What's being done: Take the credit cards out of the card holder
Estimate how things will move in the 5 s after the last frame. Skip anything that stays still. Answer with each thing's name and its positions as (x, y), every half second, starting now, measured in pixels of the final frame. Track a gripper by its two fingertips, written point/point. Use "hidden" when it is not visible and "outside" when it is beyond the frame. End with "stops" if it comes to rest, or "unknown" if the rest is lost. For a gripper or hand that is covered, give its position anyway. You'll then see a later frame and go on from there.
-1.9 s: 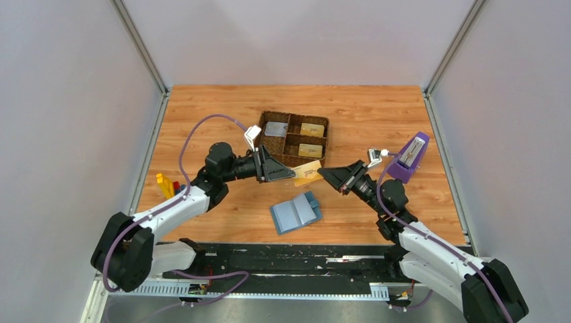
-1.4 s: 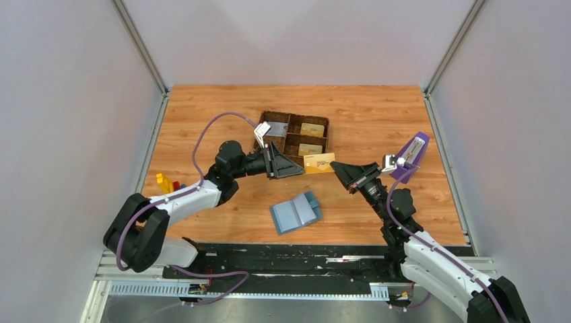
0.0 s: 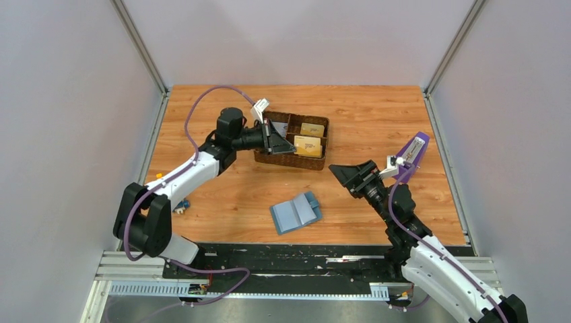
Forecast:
first gold credit card: (308, 145) (302, 142) (305, 144) (309, 146) (312, 147) (312, 148) (312, 148) (312, 137) (312, 124) stops
robot's left gripper: (295, 149)/(295, 149) (293, 143)/(293, 143) (296, 144)/(296, 144) (301, 146)/(301, 146) (305, 149)/(305, 149) (305, 147)/(305, 147) (303, 149)/(303, 149) (302, 139)/(302, 139) (304, 125)/(304, 125) (304, 123)/(304, 123) (303, 119)/(303, 119)
robot's right gripper: (330, 166)/(339, 174) (329, 170)/(343, 173) (327, 171)/(343, 173) (326, 171)/(343, 173) (327, 171)/(344, 173) (327, 170)/(344, 172) (327, 170)/(344, 172) (330, 168)/(350, 170) (334, 177)/(355, 177) (338, 181)/(361, 179) (339, 184)/(363, 180)

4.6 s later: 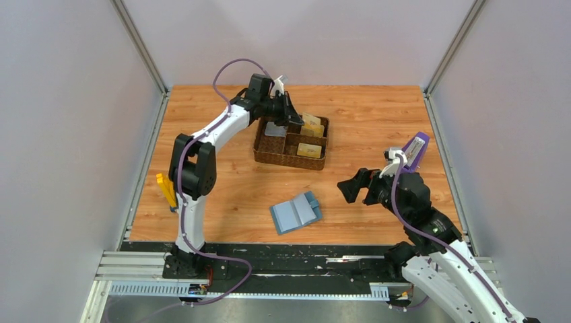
first gold credit card: (310, 122) (308, 123) (305, 125) (305, 124) (308, 123) (311, 124) (314, 128) (313, 130) (313, 132) stops
robot's left gripper: (304, 123)/(304, 123) (303, 118)/(303, 118) (299, 125)/(299, 125) (293, 121)/(293, 121) (297, 120)/(297, 120) (305, 126)/(305, 126) (305, 129)/(305, 129) (306, 127)/(309, 125) (299, 132)/(303, 129) (301, 138)/(307, 136) (301, 135)/(307, 133)
robot's right gripper: (338, 183)/(362, 180) (339, 185)/(363, 179) (336, 182)/(360, 175) (336, 179)/(359, 174) (335, 174)/(360, 171) (336, 173)/(361, 170) (337, 173)/(362, 170) stops

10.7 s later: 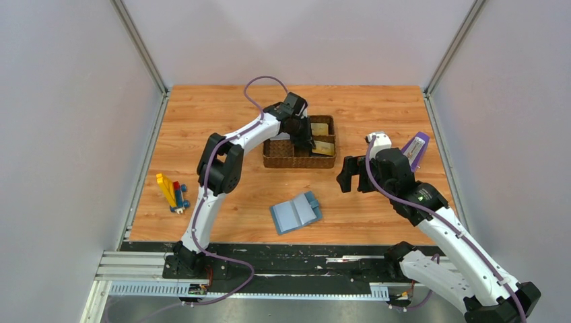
second gold credit card: (323, 148) (325, 147) (326, 146) (326, 145) (325, 143) (326, 140) (323, 125) (313, 99) (316, 109) (319, 121) (320, 124)
robot's left gripper: (314, 148)/(316, 148) (316, 148)/(318, 147) (318, 146)/(319, 146) (319, 146)/(319, 146) (320, 141)/(320, 141) (320, 139)/(320, 139) (317, 126)/(317, 126) (307, 98)/(307, 98) (310, 113)/(310, 113) (313, 120)/(313, 120) (313, 123)/(313, 123)

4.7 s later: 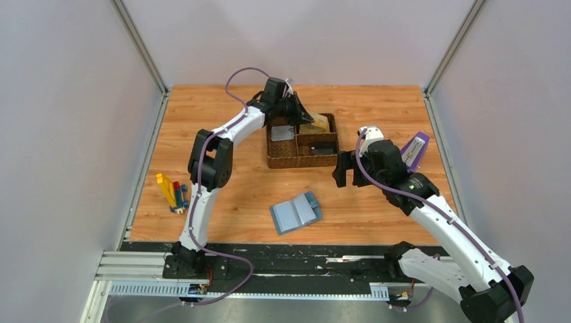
robot's left gripper: (314, 121)/(314, 121) (313, 127)/(314, 126) (311, 125)/(316, 122) (304, 129)/(310, 126) (281, 153)/(288, 150) (257, 174)/(265, 171) (256, 200)/(263, 198) (259, 199)/(266, 196) (268, 203)/(272, 201) (287, 207)/(287, 207) (290, 206)/(290, 206)
robot's right gripper: (334, 173)/(361, 169) (335, 173)/(361, 168) (335, 172)/(361, 167) (326, 172)/(344, 171) (304, 179)/(313, 179) (284, 195)/(294, 195) (281, 215)/(298, 213) (285, 212)/(296, 211) (298, 213)/(301, 213) stops

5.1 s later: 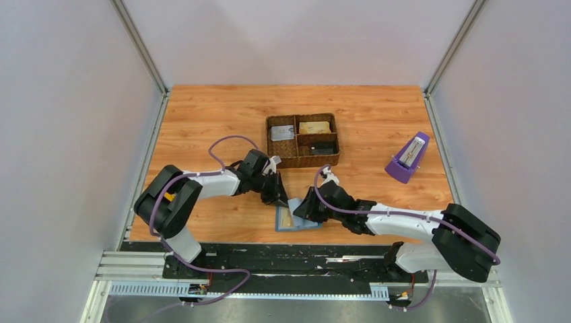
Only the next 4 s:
robot's left gripper: (292, 206)/(292, 206) (306, 207)/(306, 207) (306, 210)/(306, 210) (295, 202)/(295, 202) (283, 214)/(283, 214) (281, 219)/(281, 219) (282, 215)/(282, 215) stops
robot's right gripper: (294, 212)/(299, 213) (298, 203)/(309, 205) (298, 211)/(302, 212) stops

